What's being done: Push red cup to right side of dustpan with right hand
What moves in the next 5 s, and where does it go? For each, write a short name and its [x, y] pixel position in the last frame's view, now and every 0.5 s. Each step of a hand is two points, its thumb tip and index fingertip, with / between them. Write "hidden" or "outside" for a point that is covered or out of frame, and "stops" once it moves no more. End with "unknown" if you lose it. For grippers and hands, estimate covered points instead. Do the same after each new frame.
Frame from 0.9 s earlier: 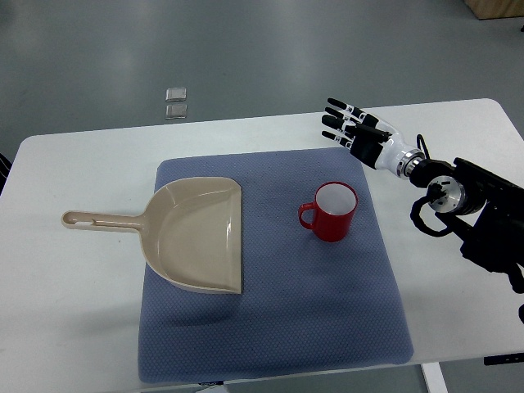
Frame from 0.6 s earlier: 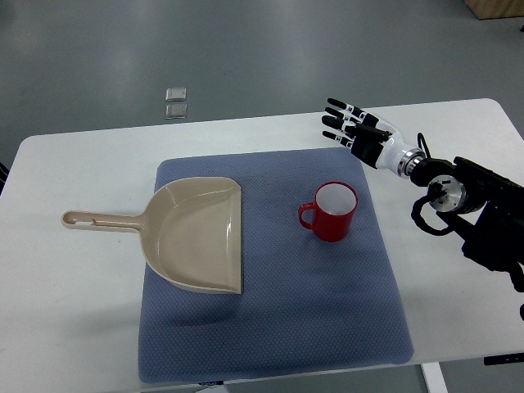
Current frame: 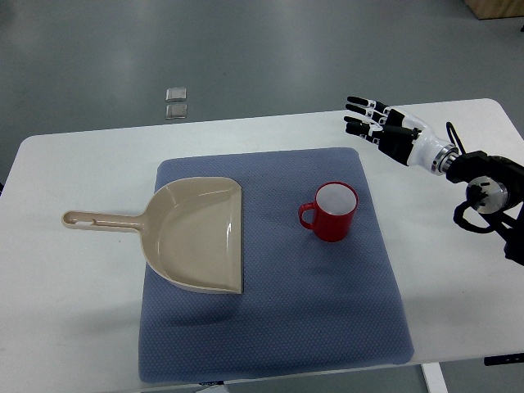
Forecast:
red cup: [332, 212] [332, 212] [332, 212] [332, 212] [332, 212] [332, 212] [331, 212] [329, 213] [327, 213] [323, 215] [313, 219]
right robot hand: [366, 135]/[348, 99] [382, 147]/[375, 108] [392, 197]/[381, 156] [381, 212]/[369, 172] [366, 219]/[356, 178] [353, 221]/[343, 179] [343, 223]/[333, 180] [332, 225]/[323, 181] [321, 227]/[312, 183] [311, 229]/[302, 184] [300, 235]/[292, 190]

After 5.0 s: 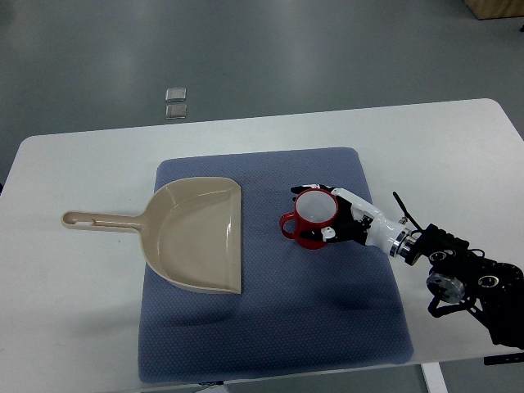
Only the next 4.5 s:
red cup: [313, 219] [302, 223] [286, 230] [275, 235] [270, 237] stops
right robot hand: [300, 235]/[292, 190] [290, 241]/[281, 195] [275, 245]/[264, 197] [264, 249]/[253, 201] [259, 252]/[247, 203] [270, 240]/[256, 191] [289, 220]/[274, 171] [310, 174]/[301, 133] [330, 133]/[320, 105] [340, 125]/[323, 104]

